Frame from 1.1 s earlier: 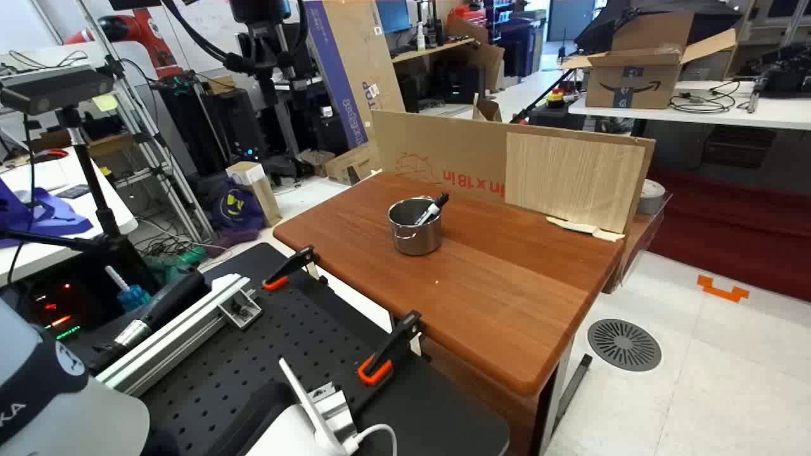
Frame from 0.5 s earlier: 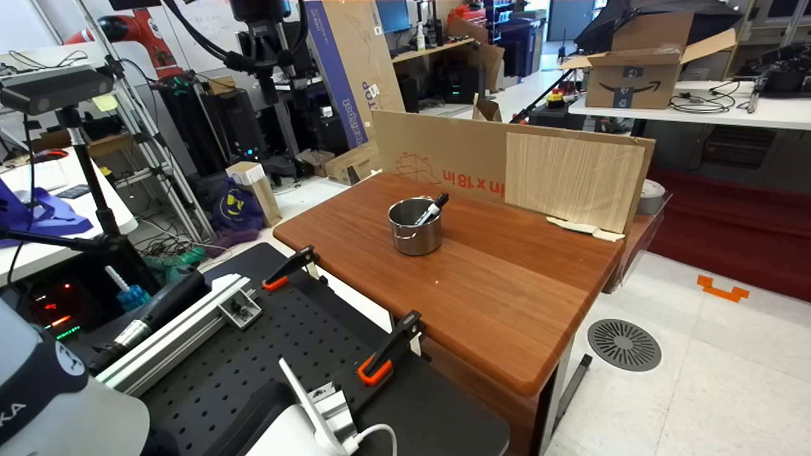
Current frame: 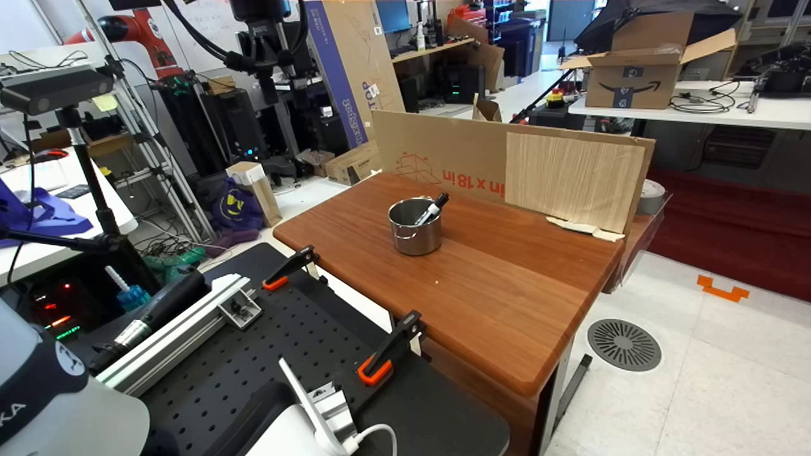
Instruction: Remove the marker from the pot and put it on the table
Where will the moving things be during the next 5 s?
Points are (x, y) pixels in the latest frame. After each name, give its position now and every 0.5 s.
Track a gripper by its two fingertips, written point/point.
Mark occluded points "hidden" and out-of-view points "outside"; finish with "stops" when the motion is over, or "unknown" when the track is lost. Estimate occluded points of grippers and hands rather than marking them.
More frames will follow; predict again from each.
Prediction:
black and white marker: (426, 217) (426, 217) (426, 217) (426, 217) (425, 217) (425, 217) (424, 218) (423, 205) (422, 191) (409, 152) (367, 166)
gripper: (303, 106)/(275, 104) (303, 106)/(275, 104) (333, 113)/(310, 106) (396, 142)/(378, 123) (422, 172)/(411, 146) (434, 204)/(426, 176) (440, 214)/(435, 194) (444, 206)/(443, 200) (442, 180)/(440, 174) (430, 125)/(428, 120) (385, 151)/(382, 146)

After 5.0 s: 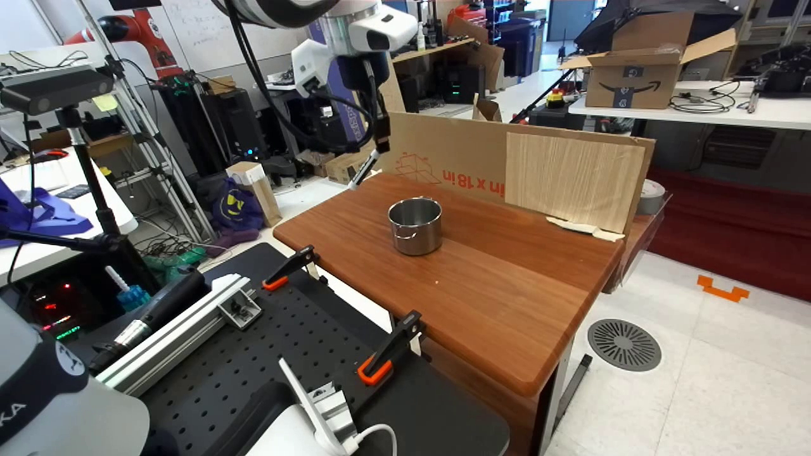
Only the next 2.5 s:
black and white marker: (367, 166) (355, 194) (362, 200) (368, 206) stops
gripper: (385, 151)/(382, 146) (373, 181)/(370, 177) (383, 191)/(380, 187) (393, 204)/(390, 201) (400, 205)/(390, 194) (402, 196)/(386, 181)

